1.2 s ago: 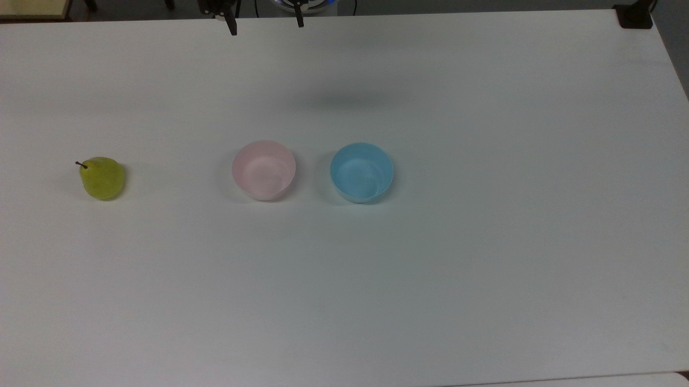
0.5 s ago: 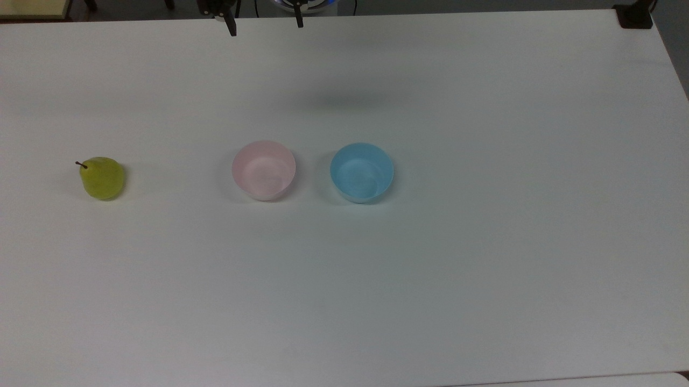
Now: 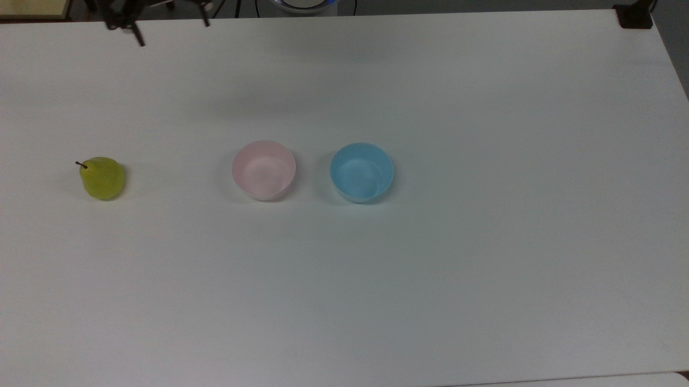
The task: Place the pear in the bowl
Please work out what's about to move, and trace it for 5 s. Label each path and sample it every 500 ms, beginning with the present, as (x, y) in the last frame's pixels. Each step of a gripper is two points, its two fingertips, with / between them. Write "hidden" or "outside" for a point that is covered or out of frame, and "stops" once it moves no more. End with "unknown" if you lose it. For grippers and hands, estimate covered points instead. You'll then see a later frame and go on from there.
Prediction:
green pear: (102, 178) (102, 178) (102, 178) (105, 178) (101, 173) (113, 139) (161, 100) (209, 107) (249, 129) (254, 150) (258, 163)
black robot gripper: (142, 45)/(208, 26) (79, 136)/(140, 129) (73, 168)/(130, 164) (82, 178)/(127, 174) (80, 175)/(121, 172) (90, 143)/(137, 140) (137, 106)/(187, 102) (185, 113)/(233, 108) (228, 134)/(272, 128) (234, 154)/(274, 149) (238, 166)/(277, 161)

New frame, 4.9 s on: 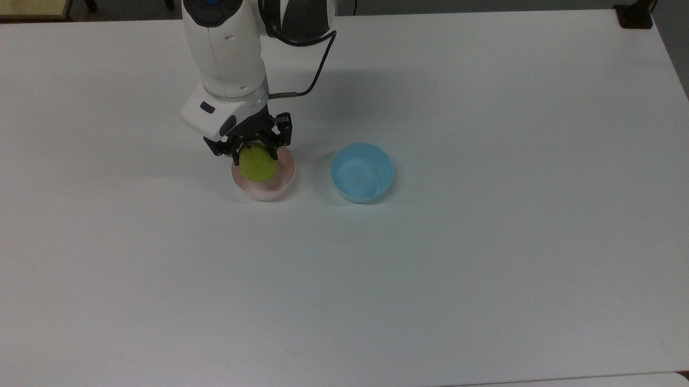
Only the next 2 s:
black robot gripper: (237, 164)/(277, 160) (240, 169)/(279, 163) (233, 166)/(282, 162) (227, 134)/(285, 130) (224, 59)/(289, 52)

